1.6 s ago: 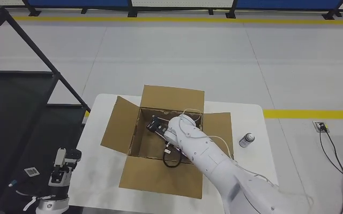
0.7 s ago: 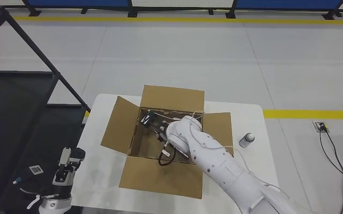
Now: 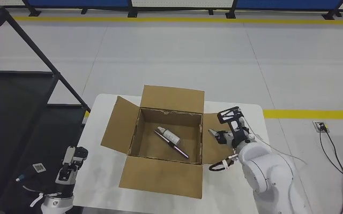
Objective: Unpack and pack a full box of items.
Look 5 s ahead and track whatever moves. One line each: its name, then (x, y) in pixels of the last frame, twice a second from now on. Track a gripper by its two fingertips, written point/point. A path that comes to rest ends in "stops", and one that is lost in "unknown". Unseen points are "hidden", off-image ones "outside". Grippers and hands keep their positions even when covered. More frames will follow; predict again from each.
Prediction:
small spray can: (247, 140) (247, 140) (247, 140) (241, 138) (212, 130) (184, 123) (182, 128) (183, 129) (183, 129) hidden hidden
robot's left gripper: (81, 148)/(71, 148) (83, 147)/(73, 147) (83, 147)/(75, 146) (85, 147)/(77, 146) (83, 147)/(74, 146) (76, 147)/(66, 146) (79, 147)/(70, 146) (80, 148)/(71, 147) (80, 148)/(71, 147) (81, 145)/(75, 143) (85, 141)/(83, 139)
robot's right gripper: (206, 131)/(239, 120) (236, 133)/(268, 136) (236, 135)/(263, 139) (248, 130)/(255, 132) (231, 106)/(240, 104) (179, 121)/(185, 115) (177, 129)/(182, 124) (177, 130)/(183, 124) (170, 132)/(186, 117) (168, 137)/(191, 116) (166, 134)/(190, 115)

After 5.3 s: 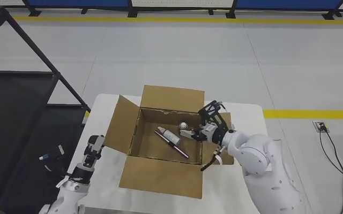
robot's left gripper: (98, 137)/(102, 137) (123, 136)/(132, 142) (141, 138)/(152, 144) (143, 139)/(155, 145) (143, 141)/(155, 146) (142, 141)/(152, 143) (142, 143)/(154, 143) (139, 140)/(148, 142) (101, 152)/(103, 154) (117, 182)/(116, 190) (123, 181)/(119, 191)
robot's right gripper: (179, 133)/(202, 116) (216, 136)/(232, 127) (220, 135)/(230, 130) (216, 139)/(225, 134) (201, 134)/(205, 124) (178, 130)/(185, 123) (172, 130)/(183, 122) (172, 128)/(183, 119) (174, 124)/(184, 112) (190, 94)/(203, 94) (193, 95)/(208, 102)

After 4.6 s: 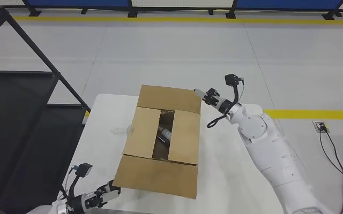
cardboard box: (162, 141) (162, 136) (163, 131) (163, 132) (163, 136) stops
robot's left gripper: (119, 185)/(117, 194) (124, 178)/(118, 189) (123, 166)/(111, 175) (127, 152)/(114, 155) (136, 141)/(134, 143) (143, 135)/(146, 137) (145, 132)/(148, 134) (150, 131)/(155, 130) (148, 127)/(153, 126) (102, 120)/(95, 115) (99, 128)/(91, 115)
robot's right gripper: (194, 90)/(208, 93) (192, 96)/(206, 103) (192, 97)/(199, 104) (199, 93)/(200, 98) (196, 98)/(197, 100) (187, 103)/(193, 110) (182, 101)/(189, 117) (177, 105)/(186, 124) (179, 115)/(187, 133) (182, 117)/(188, 134) (182, 117)/(188, 134)

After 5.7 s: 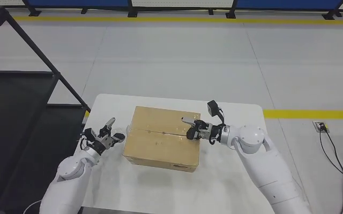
clear tape strip: (122, 131) (121, 129) (119, 122) (111, 124) (115, 129) (120, 133) (121, 133) (121, 132) (115, 120) (100, 116) (103, 116)
robot's left gripper: (122, 136)/(113, 117) (129, 130)/(118, 111) (122, 120)/(104, 105) (112, 123)/(89, 112) (110, 129)/(90, 115) (118, 137)/(102, 121) (124, 140)/(112, 122) (130, 133)/(119, 114) (120, 119)/(101, 103) (113, 113)/(88, 102) (115, 112)/(92, 104)

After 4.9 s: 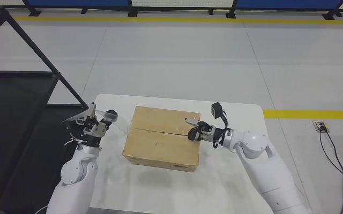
clear tape strip: (99, 116) (118, 114) (136, 118) (146, 120) (147, 121) (140, 120) (133, 119) (131, 119) (135, 118) (137, 118) (140, 120)
robot's left gripper: (114, 112)/(91, 104) (121, 112)/(103, 104) (138, 116)/(130, 109) (147, 118)/(144, 112) (149, 121)/(142, 114) (134, 118)/(116, 109) (128, 122)/(104, 113) (127, 123)/(100, 111) (132, 122)/(111, 105) (133, 121)/(114, 103) (135, 122)/(117, 103)
robot's right gripper: (186, 118)/(190, 134) (187, 120)/(190, 136) (190, 123)/(192, 139) (192, 124)/(194, 139) (192, 122)/(193, 135) (190, 123)/(192, 131) (174, 125)/(187, 122) (156, 135)/(181, 121) (144, 136)/(170, 115) (139, 121)/(169, 101) (141, 114)/(159, 101)

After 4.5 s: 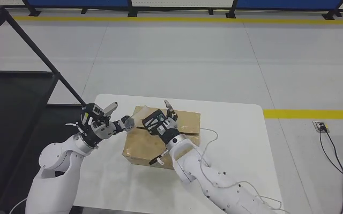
clear tape strip: (137, 118) (140, 120) (142, 122) (145, 124) (147, 129) (149, 131) (152, 132) (153, 132) (153, 132) (155, 132) (156, 132)
robot's left gripper: (133, 121)/(114, 103) (135, 122)/(117, 103) (133, 120)/(114, 103) (124, 121)/(107, 107) (131, 122)/(118, 109) (135, 123)/(122, 110) (136, 125)/(127, 111) (137, 126)/(128, 112) (137, 126)/(128, 113) (138, 126)/(129, 113) (141, 124)/(131, 110)
robot's right gripper: (139, 121)/(169, 101) (141, 114)/(159, 101) (150, 107)/(151, 107) (155, 115)/(155, 115) (155, 121)/(155, 121) (156, 122)/(157, 122) (160, 124)/(160, 124) (153, 129)/(170, 123) (154, 128)/(172, 122) (166, 122)/(166, 122) (171, 126)/(171, 126)

